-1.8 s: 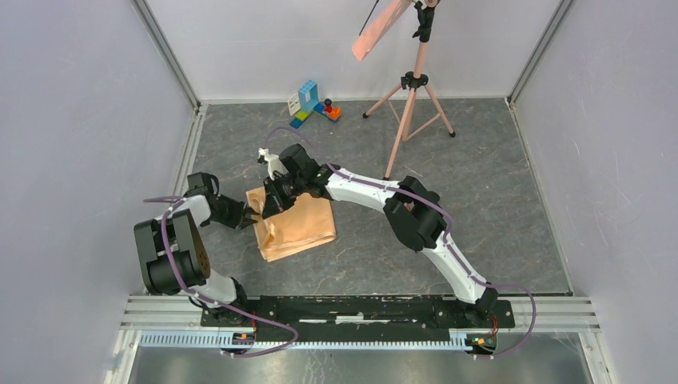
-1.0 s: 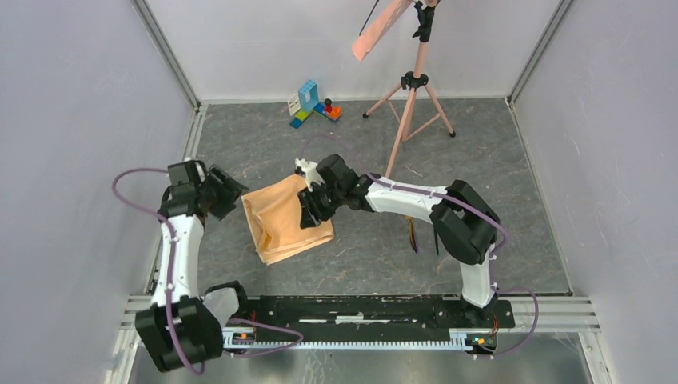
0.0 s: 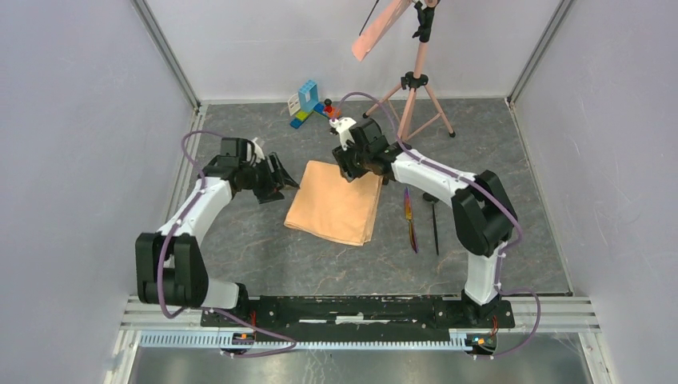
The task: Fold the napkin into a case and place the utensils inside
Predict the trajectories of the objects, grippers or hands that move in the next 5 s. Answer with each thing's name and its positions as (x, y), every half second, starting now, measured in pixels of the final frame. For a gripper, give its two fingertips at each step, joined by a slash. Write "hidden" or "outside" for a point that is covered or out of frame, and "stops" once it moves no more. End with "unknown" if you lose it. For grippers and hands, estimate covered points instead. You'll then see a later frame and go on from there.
orange cloth napkin: (335, 203) (333, 203) (324, 207) (319, 209) stops
robot's left gripper: (285, 196)/(299, 187) (305, 211)/(320, 203) (292, 236)/(308, 225) (269, 238)/(288, 223) (269, 251)/(279, 241) (276, 251)/(282, 244) stops
robot's right gripper: (342, 174)/(352, 167) (349, 206)/(356, 202) (336, 210)/(341, 205) (348, 212)/(366, 205) (365, 234)/(379, 238) (357, 243)/(367, 248) (353, 234)/(364, 237) (352, 237)/(361, 236) (353, 235)/(360, 234) stops

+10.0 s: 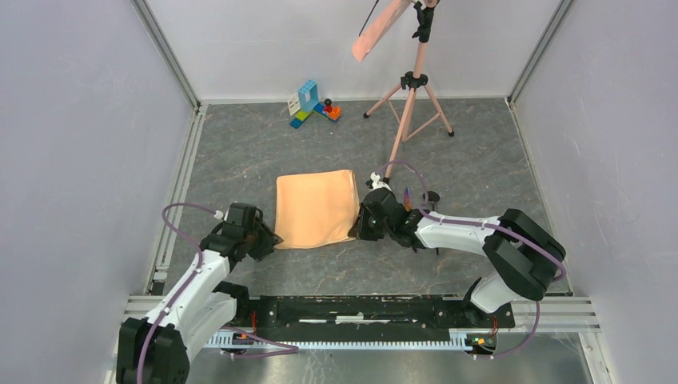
orange cloth napkin: (317, 210) (320, 207) (321, 195) (322, 182) (322, 187) (322, 197) (322, 205) stops
robot's left gripper: (272, 248)/(280, 239) (279, 231)/(279, 231) (275, 152)/(275, 152) (286, 120)/(286, 120) (285, 162)/(285, 162) (284, 209)/(284, 209) (284, 225)/(284, 225) (286, 225)/(286, 225) (288, 231)/(288, 231) (287, 238)/(287, 238) (285, 241)/(288, 238)
robot's right gripper: (351, 233)/(351, 233) (348, 221)/(348, 221) (343, 136)/(343, 136) (337, 112)/(337, 112) (352, 162)/(352, 162) (351, 198)/(351, 198) (355, 211)/(355, 211) (356, 210)/(356, 210) (358, 211)/(358, 211) (358, 217)/(358, 217) (359, 221)/(359, 221)

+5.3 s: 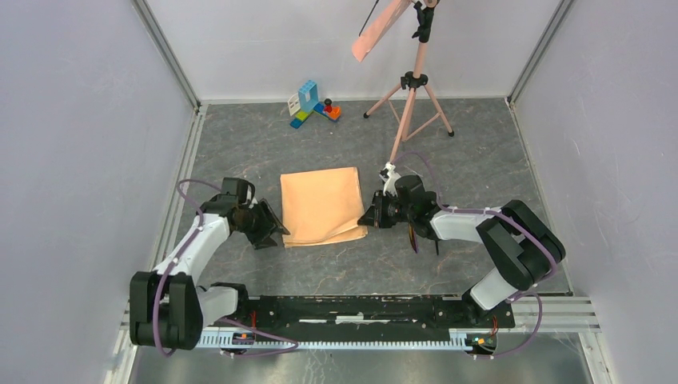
robot's left gripper: (277, 243)/(288, 233) (286, 232)/(295, 224) (287, 245)/(295, 238) (285, 242)/(292, 235) (287, 243)/(292, 238) (286, 243)/(291, 238) (285, 242)/(291, 236) (284, 222)/(297, 209) (292, 182)/(301, 168) (285, 185)/(293, 172) (285, 185)/(293, 171)
robot's right gripper: (359, 222)/(360, 222) (344, 210)/(355, 205) (340, 233)/(348, 230) (301, 200)/(312, 197) (267, 200)/(279, 199) (264, 191)/(276, 189) (265, 168)/(277, 167) (293, 150)/(308, 148) (313, 168)/(325, 167) (324, 175)/(336, 175) (334, 168)/(349, 164)

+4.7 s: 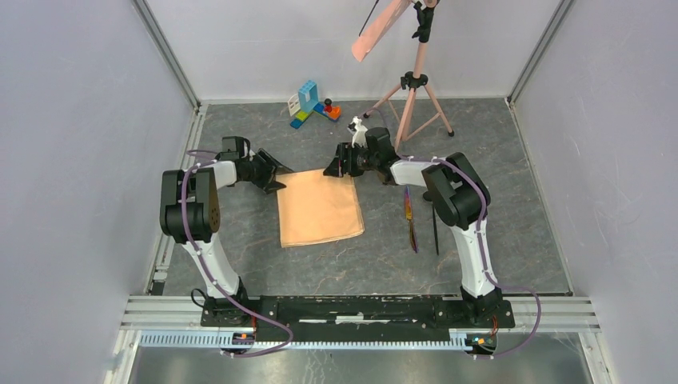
robot's left gripper: (284, 185)/(291, 172) (285, 184)/(296, 171) (313, 188)/(333, 185) (356, 222)/(376, 230) (360, 218)/(375, 225) (363, 221)/(374, 226) (361, 223)/(370, 227) (360, 219)/(370, 223) (362, 220)/(366, 222) (355, 214)/(355, 214) (318, 197)/(318, 197)
robot's right gripper: (327, 173)/(339, 171) (339, 166)/(356, 160) (374, 210)/(389, 203) (414, 216)/(429, 212) (421, 215)/(437, 212) (420, 217)/(436, 214) (419, 217)/(435, 214) (418, 218)/(433, 215) (418, 219)/(433, 216) (416, 219)/(430, 216) (411, 223)/(427, 219)

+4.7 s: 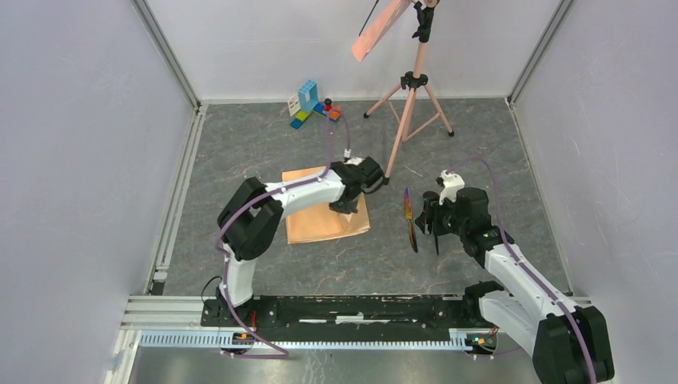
robot's left gripper: (339, 209)/(339, 209) (310, 185)/(310, 185) (299, 178)/(299, 178) (292, 178)/(292, 178) (290, 177)/(291, 177) (290, 176)/(290, 176) (282, 172)/(293, 172) (285, 171)/(295, 170) (284, 177)/(292, 177) (287, 177)/(288, 177) (285, 176)/(285, 176)
robot's right gripper: (415, 221)/(429, 217) (407, 226)/(427, 220) (405, 221)/(426, 214) (404, 222)/(426, 215) (402, 221)/(424, 214) (398, 224)/(419, 216) (373, 209)/(394, 202) (334, 172)/(348, 171) (331, 170)/(344, 169) (327, 170)/(341, 168) (324, 168)/(337, 166)

